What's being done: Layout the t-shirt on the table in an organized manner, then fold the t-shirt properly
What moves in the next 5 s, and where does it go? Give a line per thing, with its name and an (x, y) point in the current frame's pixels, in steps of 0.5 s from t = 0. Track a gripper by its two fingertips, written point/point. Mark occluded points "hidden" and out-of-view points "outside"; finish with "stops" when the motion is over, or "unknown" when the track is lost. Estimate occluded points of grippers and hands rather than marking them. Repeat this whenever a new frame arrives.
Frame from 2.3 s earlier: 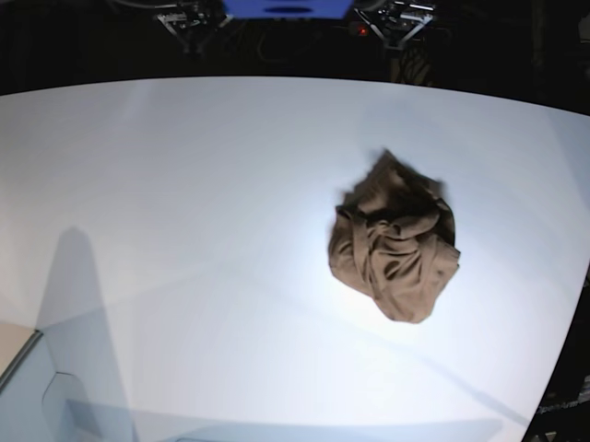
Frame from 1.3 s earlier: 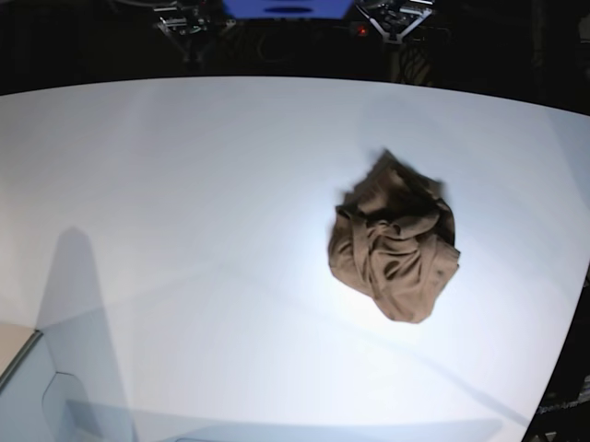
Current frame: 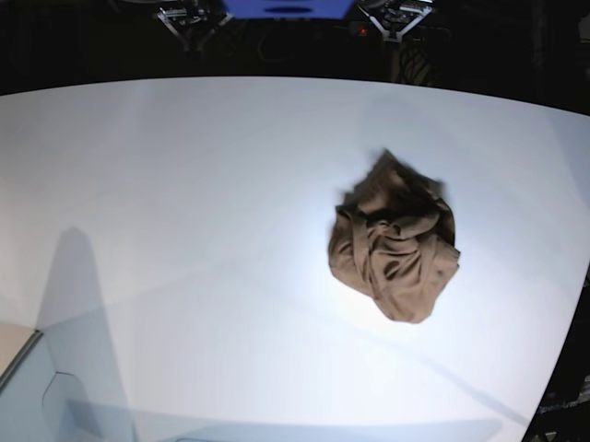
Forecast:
robot's left gripper: (382, 11)/(382, 11) (388, 4)/(388, 4) (403, 1)/(402, 1) (451, 51)/(451, 51) (501, 102)/(500, 102) (518, 154)/(498, 159) (503, 256)/(484, 263) (460, 259)/(441, 266) (452, 261)/(449, 262) (451, 253)/(449, 254) (450, 243)/(449, 244)
robot's right gripper: (206, 21)/(205, 21) (204, 16)/(202, 16) (192, 29)/(191, 29) (160, 87)/(159, 87) (234, 171)/(233, 171) (384, 218)/(356, 230) (355, 239)/(329, 249) (337, 242)/(311, 251) (339, 241)/(312, 249) (374, 231)/(348, 242) (373, 221)/(347, 231)

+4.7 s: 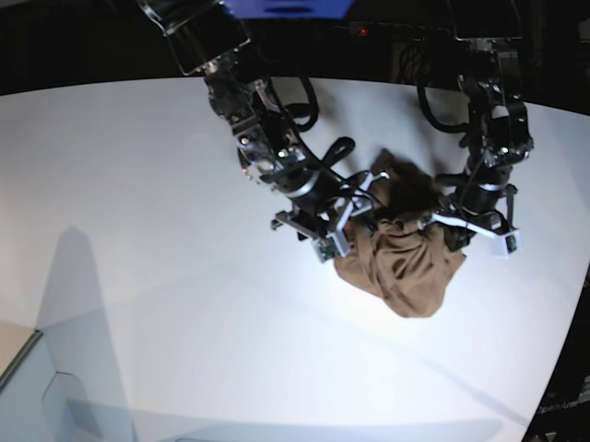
brown t-shirt: (403, 239) (406, 237) (407, 240) (399, 263) (426, 319) (456, 375) (445, 372) (393, 290) (382, 266) (412, 294) (362, 292)
robot's left gripper: (451, 247)/(449, 248) (450, 243)/(448, 244) (491, 231)/(490, 232) (523, 271)/(521, 272) (573, 388)/(571, 389) outside (575, 419)/(573, 420) (497, 239)/(495, 240) (497, 221)/(495, 222) (537, 397)/(535, 398) outside
robot's right gripper: (375, 226)/(349, 236) (373, 224)/(348, 234) (311, 284)/(309, 285) (265, 358)/(263, 359) outside outside (276, 416)/(274, 417) (278, 216)/(277, 216) (279, 173)/(278, 173) (285, 225)/(283, 226) (331, 183)/(329, 184)

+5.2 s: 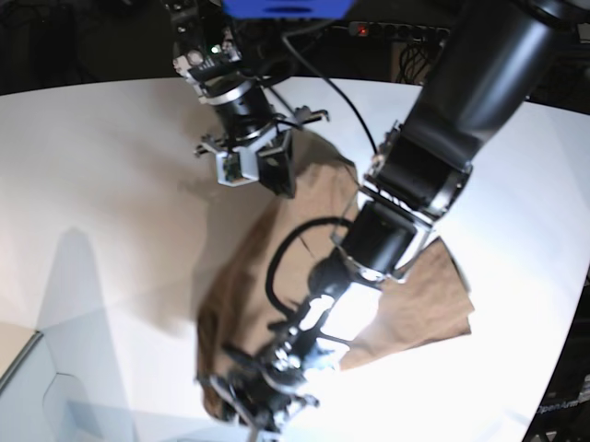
brown t-shirt: (320, 283) (306, 267) (301, 270) (301, 270) (301, 270) (301, 271) (301, 281) (292, 279) (278, 271) (265, 266) (263, 265)
robot's left gripper: (238, 425)/(227, 422) (301, 404)/(267, 396) (443, 269)/(413, 272) (463, 244)/(435, 251) (444, 252)/(417, 258) (426, 284)/(425, 284) outside outside outside (475, 357)/(449, 358) (449, 324)/(424, 324)
robot's right gripper: (293, 191)/(291, 192) (263, 190)/(261, 190) (267, 199)/(265, 200) (267, 202)/(265, 202) (264, 196)/(262, 197) (264, 198)/(262, 198) (253, 190)/(251, 190) (234, 176)/(232, 177) (219, 168)/(217, 168) (166, 186)/(165, 186) (167, 182)/(165, 182)

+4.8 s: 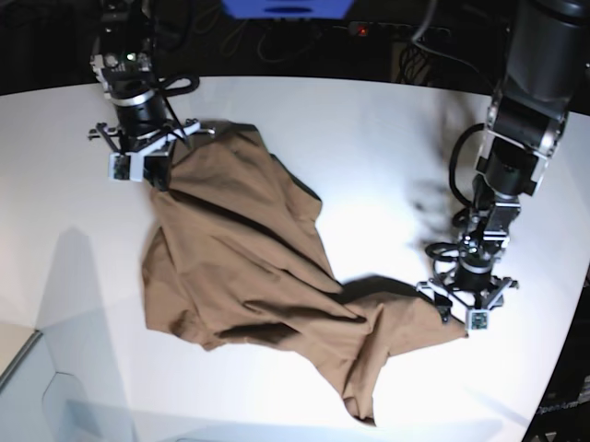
brown t-shirt: (264, 266) (261, 264) (258, 262) (252, 260) (247, 260) (247, 260) (246, 260) (242, 261) (260, 266) (281, 267) (282, 256)
robot's left gripper: (466, 321)/(441, 321) (428, 310)/(403, 310) (423, 290)/(399, 288) (410, 239)/(384, 238) (477, 240)/(453, 246) (456, 256)/(432, 261) (449, 244)/(428, 247) (428, 288)/(426, 289) (480, 281)/(478, 282) (472, 227)/(470, 228) (463, 189)/(460, 192)
robot's right gripper: (166, 184)/(165, 184) (171, 174)/(169, 174) (148, 192)/(146, 192) (113, 221)/(111, 221) (116, 235)/(111, 234) (120, 226)/(115, 225) (120, 228)/(114, 227) (119, 230)/(113, 229) (73, 245)/(67, 244) (79, 238)/(73, 237) (90, 228)/(52, 222)

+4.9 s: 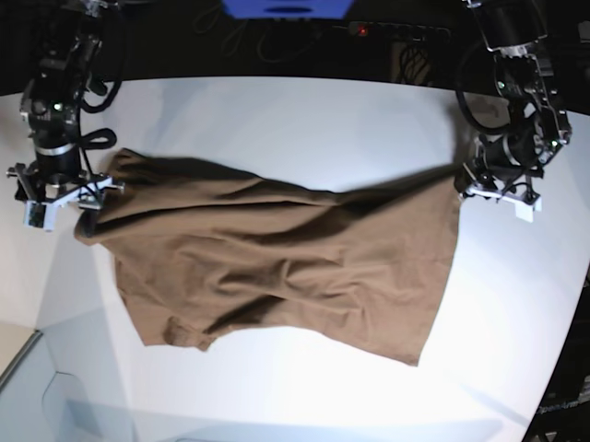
brown t-shirt: (282, 256) (282, 256) (277, 258) (272, 260) (266, 273) (256, 333) (246, 392) (262, 379) (278, 318) (289, 282) (289, 282)
robot's left gripper: (463, 189)/(460, 192) (465, 190)/(461, 193) (465, 191)/(462, 194) (465, 191)/(462, 194) (481, 248)/(479, 249) (469, 362)/(467, 363) outside (456, 363)/(455, 364) (477, 225)/(475, 228) (497, 228)/(492, 241) (497, 230)/(491, 243)
robot's right gripper: (89, 231)/(55, 225) (120, 153)/(87, 144) (141, 163)/(108, 158) (125, 161)/(123, 161) (67, 213)/(64, 212) (82, 355)/(80, 354) outside (97, 356)/(94, 356) (128, 239)/(125, 239) (132, 232)/(106, 233) (104, 193)/(73, 187)

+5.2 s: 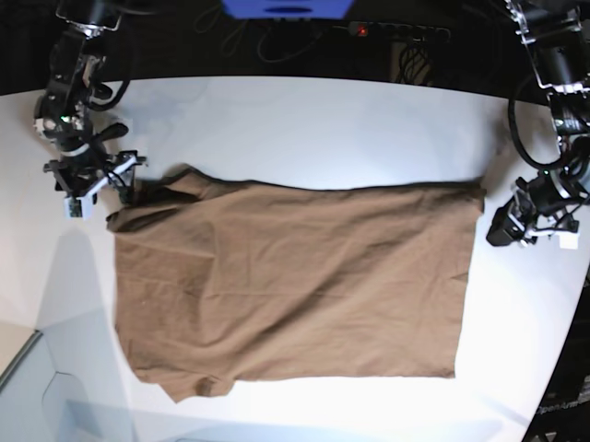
brown t-shirt: (289, 282) (289, 282) (289, 282) (286, 274) (284, 270) (281, 267) (278, 263) (274, 263) (268, 261) stops
robot's right gripper: (127, 197)/(96, 197) (129, 217)/(99, 216) (142, 218)/(120, 218) (125, 201)/(123, 202) (117, 196)/(116, 196) (115, 225)/(81, 230) (108, 169)/(75, 172) (77, 207)/(43, 203) (109, 175)/(75, 183) (111, 155)/(76, 159) (150, 157)/(115, 161)

